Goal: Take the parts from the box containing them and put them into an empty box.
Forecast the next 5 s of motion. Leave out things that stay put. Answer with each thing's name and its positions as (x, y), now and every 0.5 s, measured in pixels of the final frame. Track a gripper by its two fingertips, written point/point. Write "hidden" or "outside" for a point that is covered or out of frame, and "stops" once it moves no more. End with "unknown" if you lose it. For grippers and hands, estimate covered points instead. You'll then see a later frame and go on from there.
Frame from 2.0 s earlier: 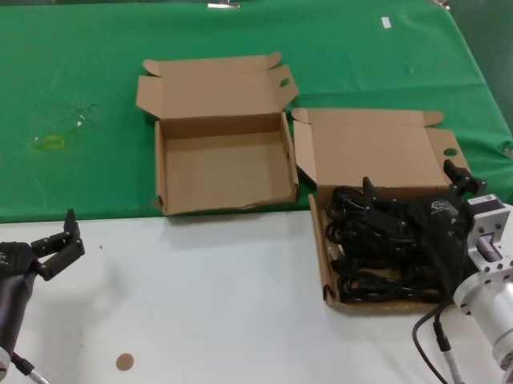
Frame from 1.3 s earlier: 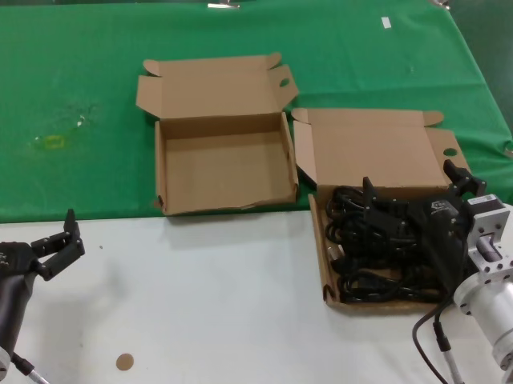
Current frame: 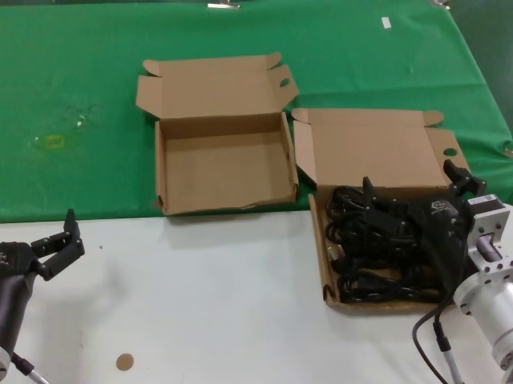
robot's left gripper: outside/(73, 211) outside/(73, 211) outside/(73, 211) outside/(72, 211) outside/(64, 207) (10, 206)/(51, 203) (26, 202)/(37, 202) stops
robot's right gripper: (371, 184)/(448, 167) (371, 184)/(448, 167) (371, 184)/(448, 167) (371, 184)/(448, 167) (379, 180)/(457, 166) (382, 166)/(459, 137) (390, 182)/(444, 118) (430, 269)/(440, 186) (433, 278)/(431, 199) (419, 273)/(418, 210) (412, 261)/(412, 219)

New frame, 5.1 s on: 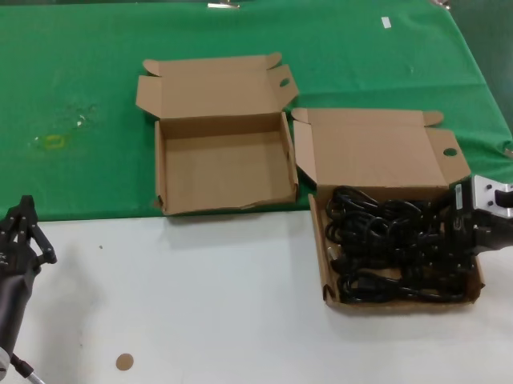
bundled black power cord: (415, 232) (414, 231) (410, 208) (379, 161) (314, 151) (249, 142) (232, 142) (226, 144) (221, 150) (219, 170) (219, 174)
robot's right gripper: (411, 259)/(411, 223) (411, 248)/(411, 236) (414, 221)/(414, 210) (380, 167)/(379, 155) (301, 147)/(300, 136) (243, 147)/(242, 137) (216, 152)/(215, 142) (219, 154)/(219, 145) (221, 150)/(221, 136) (217, 148)/(216, 119) (211, 165)/(210, 110)

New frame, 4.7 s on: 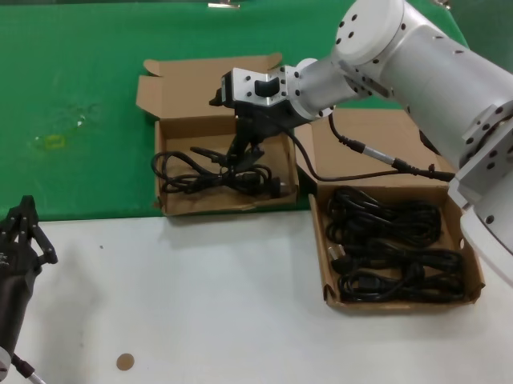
robot's left gripper: (29, 202)/(34, 202) (27, 202)/(36, 201) (14, 204)/(47, 201) outside/(61, 204) outside/(71, 208) stops
robot's right gripper: (217, 151)/(214, 112) (197, 180)/(201, 116) (174, 199)/(198, 131) (188, 196)/(232, 139) (241, 188)/(300, 147) (321, 184)/(392, 160) (354, 184)/(429, 165) stops

